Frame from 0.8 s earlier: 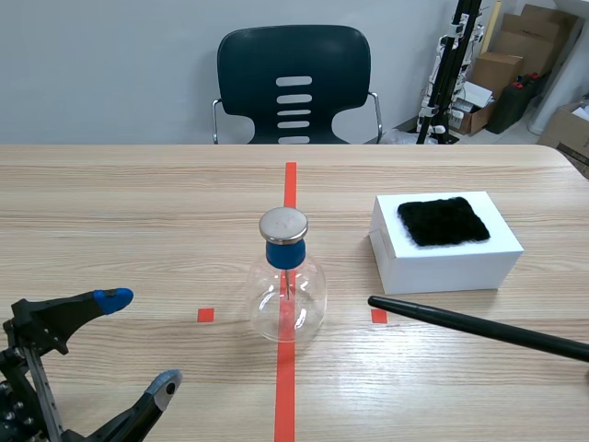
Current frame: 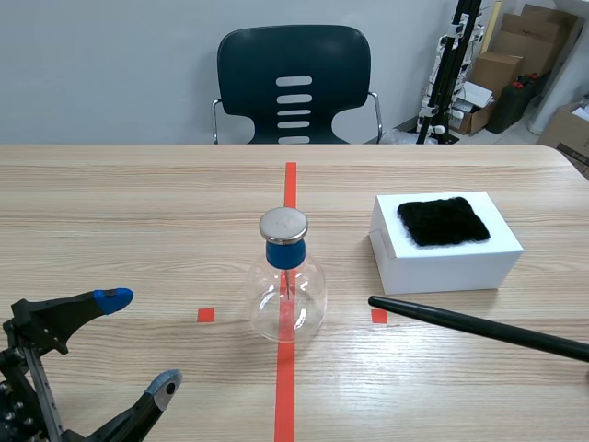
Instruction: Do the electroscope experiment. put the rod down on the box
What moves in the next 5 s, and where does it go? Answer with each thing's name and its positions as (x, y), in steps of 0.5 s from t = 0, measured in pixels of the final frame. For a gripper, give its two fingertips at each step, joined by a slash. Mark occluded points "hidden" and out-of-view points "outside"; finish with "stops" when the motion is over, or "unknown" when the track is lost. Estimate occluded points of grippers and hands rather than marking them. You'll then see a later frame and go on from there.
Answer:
black rubber rod: (488, 329) (519, 222) (550, 116) (582, 9) (587, 9) hidden (578, 186) (569, 207) (558, 238) (551, 256) (547, 264)

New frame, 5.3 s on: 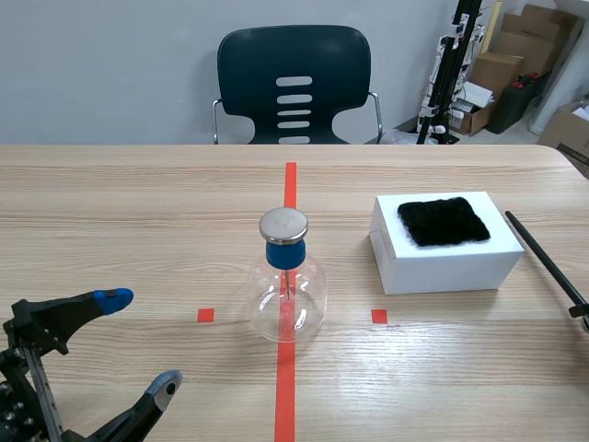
black rubber rod: (549, 265) (539, 264) (536, 263) (533, 259) (531, 255) stops
robot's right gripper: outside (580, 328)/outside (580, 328)/outside (555, 329)/outside (545, 330)/outside stops

